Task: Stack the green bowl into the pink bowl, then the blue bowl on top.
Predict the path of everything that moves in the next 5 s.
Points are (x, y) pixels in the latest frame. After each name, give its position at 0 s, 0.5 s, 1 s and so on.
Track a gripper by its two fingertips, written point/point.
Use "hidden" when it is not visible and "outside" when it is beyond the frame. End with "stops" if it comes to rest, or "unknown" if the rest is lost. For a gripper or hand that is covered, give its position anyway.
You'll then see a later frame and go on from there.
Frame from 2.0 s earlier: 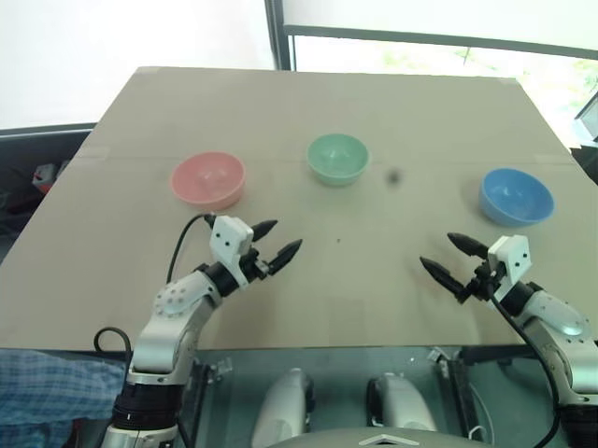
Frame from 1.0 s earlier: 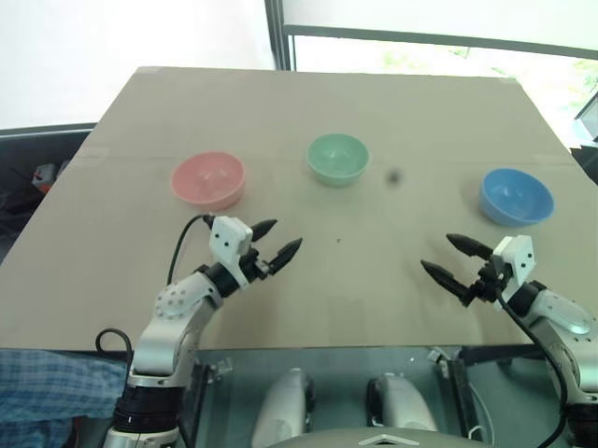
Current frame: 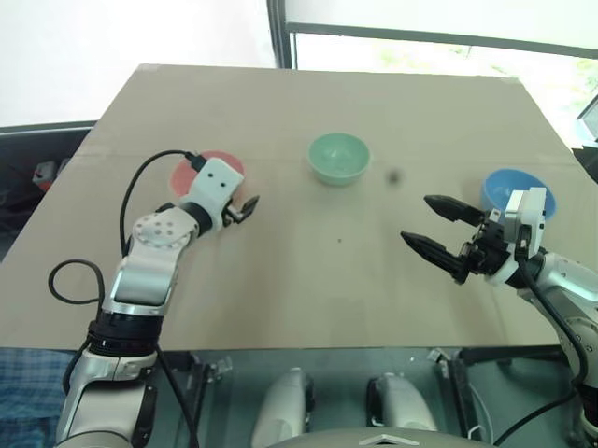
pink bowl: (208, 180) (209, 179) (203, 175) (312, 190) (338, 237) (332, 236) (330, 237) (328, 237) (320, 239) stops
green bowl: (338, 159) (338, 159) (338, 159) (338, 159) (338, 159) (336, 158) (334, 158) (332, 158) (325, 158) (320, 158) (321, 147)
blue bowl: (517, 197) (517, 197) (517, 197) (517, 197) (517, 197) (515, 196) (512, 194) (510, 193) (505, 190) stops
left gripper: (231, 184)/(259, 195) (220, 189)/(246, 207) (222, 188)/(236, 194) (316, 216)/(324, 227) (340, 246)/(333, 274) (312, 220)/(315, 256) (271, 199)/(290, 230) (235, 184)/(265, 210) (219, 199)/(251, 224) (197, 203)/(235, 225) (209, 201)/(245, 226)
right gripper: (423, 197)/(400, 231) (424, 192)/(401, 226) (427, 198)/(404, 231) (429, 199)/(404, 232) (425, 200)/(401, 234) (409, 185)/(386, 220) (389, 166)/(369, 202) (360, 148)/(344, 185) (335, 166)/(328, 192) (321, 172)/(316, 190) (320, 169)/(316, 179)

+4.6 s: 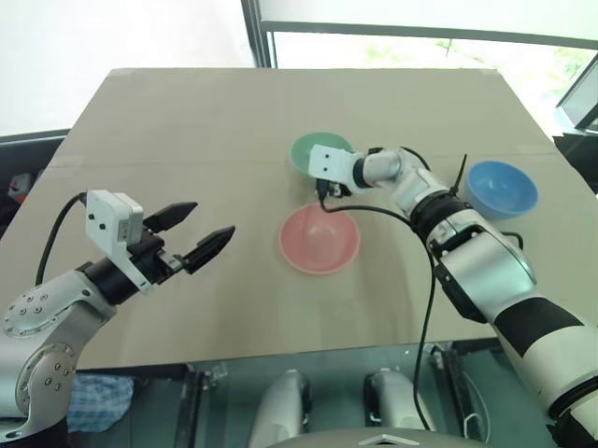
green bowl: (321, 158) (320, 144) (322, 143) (334, 190) (335, 220) (334, 227) (332, 234) stops
blue bowl: (501, 189) (502, 190) (503, 190) hidden hidden hidden (514, 194) (531, 194) (468, 163) (379, 173) (344, 183)
left gripper: (198, 203)/(235, 226) (212, 200)/(247, 226) (229, 194)/(260, 224) (259, 182)/(280, 217) (281, 180)/(298, 216) (307, 180)/(320, 218) (332, 181)/(342, 219) (321, 185)/(333, 222) (308, 187)/(321, 223) (262, 198)/(278, 231) (241, 196)/(258, 231)
right gripper: (320, 173)/(316, 186) (319, 167)/(316, 177) (322, 173)/(320, 181) (337, 219)/(338, 230) (375, 222)/(373, 238) (443, 210)/(434, 226) (512, 199)/(494, 214) (503, 203)/(496, 214) (455, 184)/(440, 189) (384, 193)/(360, 209) (354, 203)/(329, 221)

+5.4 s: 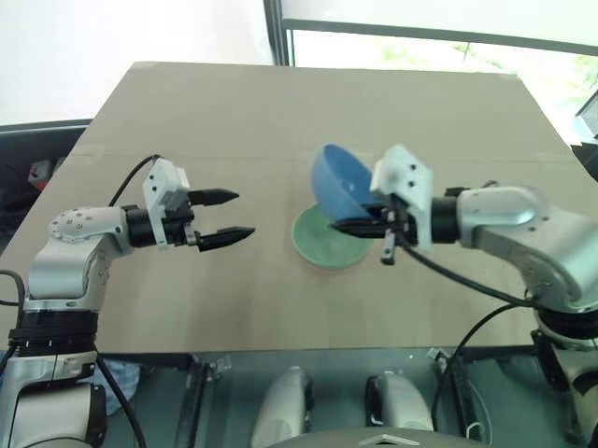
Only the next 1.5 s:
blue bowl: (345, 185) (350, 190) (329, 232) (332, 233)
left gripper: (239, 194)/(255, 229) (243, 191)/(259, 225) (249, 192)/(264, 226) (258, 192)/(272, 225)
right gripper: (358, 204)/(330, 225) (358, 203)/(329, 226) (370, 203)/(353, 248) (424, 206)/(405, 244)

